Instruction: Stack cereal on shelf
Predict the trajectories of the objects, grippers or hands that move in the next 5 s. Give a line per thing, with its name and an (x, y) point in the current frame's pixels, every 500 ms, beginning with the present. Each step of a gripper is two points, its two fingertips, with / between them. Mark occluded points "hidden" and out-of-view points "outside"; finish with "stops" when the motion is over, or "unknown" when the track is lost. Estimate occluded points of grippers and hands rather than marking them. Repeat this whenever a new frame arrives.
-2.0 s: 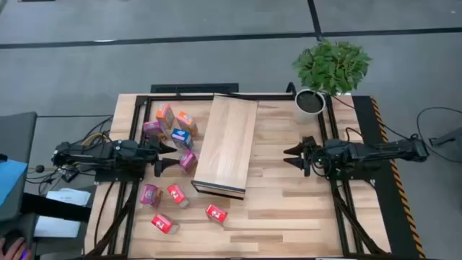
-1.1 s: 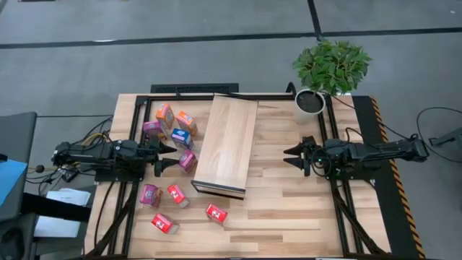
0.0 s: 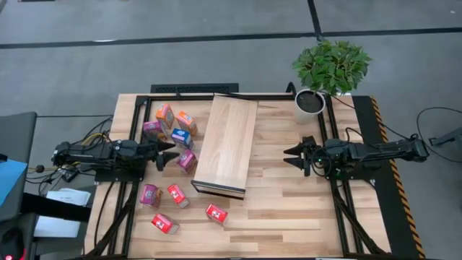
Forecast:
robot's left gripper: (176, 145)/(180, 154) (173, 139)/(178, 145) (173, 133)/(177, 137) (160, 112)/(155, 120) (156, 105)/(165, 116) (153, 108)/(161, 119) (153, 113)/(161, 123) (151, 114)/(159, 128) (157, 109)/(162, 123) (149, 123)/(155, 137) (149, 124)/(154, 138)
robot's right gripper: (284, 160)/(284, 152) (284, 160)/(284, 152) (283, 158)/(284, 151) (283, 157)/(284, 153) (283, 156)/(284, 153) (283, 150)/(285, 148) (298, 134)/(293, 130) (286, 129)/(287, 119) (276, 138)/(278, 127) (273, 138)/(275, 128) (273, 134)/(276, 124)

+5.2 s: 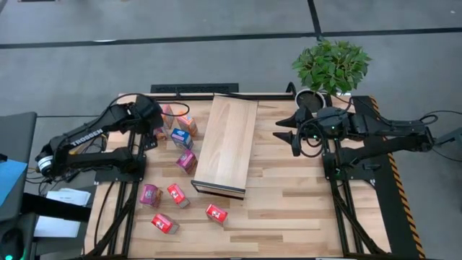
purple cereal box: (155, 132) (155, 132) (155, 132) (155, 132) (155, 132) (154, 132) (154, 129) (153, 125) (158, 109) (185, 94) (215, 96)
robot's left gripper: (151, 122)/(155, 136) (152, 123)/(156, 136) (151, 119)/(155, 131) (153, 121)/(156, 135) (151, 125)/(154, 136) (150, 125)/(154, 134) (150, 128)/(154, 134) (150, 121)/(154, 127) (150, 104)/(155, 109) (179, 89)/(183, 93) (215, 85)/(221, 90)

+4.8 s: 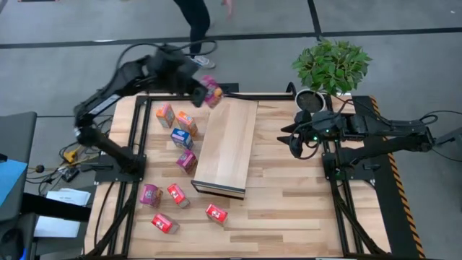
purple cereal box: (210, 92) (223, 102) (230, 106) (232, 107) (231, 107) (231, 108) (231, 108) (232, 107) (233, 106) (234, 105) (245, 103)
robot's left gripper: (203, 84)/(209, 89) (222, 95)/(228, 100) (226, 99)/(232, 105) (228, 96)/(236, 105) (214, 94)/(219, 102) (211, 105)/(211, 105) (218, 113)/(218, 113) (225, 113)/(225, 113) (235, 120)/(235, 120) (222, 109)/(222, 109) (230, 113)/(230, 113)
robot's right gripper: (277, 138)/(281, 130) (277, 139)/(281, 131) (277, 138)/(281, 130) (277, 139)/(281, 131) (277, 139)/(281, 131) (277, 139)/(281, 131) (277, 139)/(281, 131) (277, 139)/(281, 131) (270, 139)/(274, 131) (262, 146)/(267, 137) (262, 148)/(266, 139)

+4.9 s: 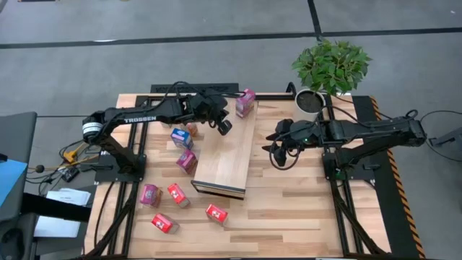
purple cereal box: (187, 162) (187, 162) (187, 162) (187, 162) (187, 162) (187, 162) (187, 162) (188, 162) (189, 163) (188, 161) (184, 147)
robot's left gripper: (229, 112)/(229, 112) (228, 108)/(228, 108) (237, 106)/(237, 106) (236, 109)/(236, 109) (219, 109)/(221, 114) (180, 131)/(185, 143) (178, 145)/(186, 157) (182, 152)/(190, 165) (182, 157)/(187, 166) (182, 160)/(184, 163) (171, 144)/(173, 147)

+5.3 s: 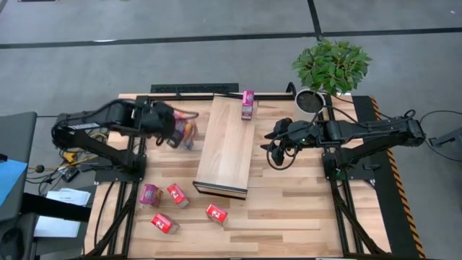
purple cereal box: (183, 129) (203, 112) (226, 108) (226, 109) (226, 110) (227, 111) (227, 111) (227, 111) (228, 109) (230, 106) (231, 105)
robot's left gripper: (172, 122)/(175, 124) (200, 103)/(203, 105) (219, 101)/(222, 104) (222, 100)/(226, 104) (221, 97)/(228, 104) (199, 100)/(199, 100) (208, 119)/(208, 119) (220, 120)/(220, 120) (226, 120)/(226, 120) (226, 115)/(226, 115) (226, 118)/(226, 118)

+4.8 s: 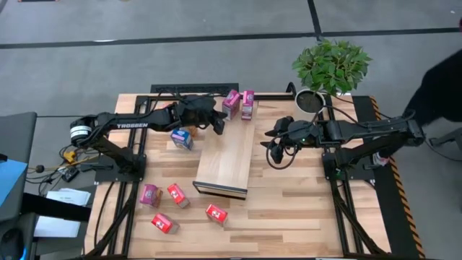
robot's left gripper: (227, 115)/(227, 115) (218, 109)/(218, 109) (224, 112)/(224, 112) (227, 112)/(227, 112) (226, 111)/(226, 111) (223, 107)/(223, 107) (226, 109)/(226, 109) (228, 111)/(228, 111) (201, 120)/(202, 124) (168, 159)/(166, 170) (149, 198)/(151, 207)

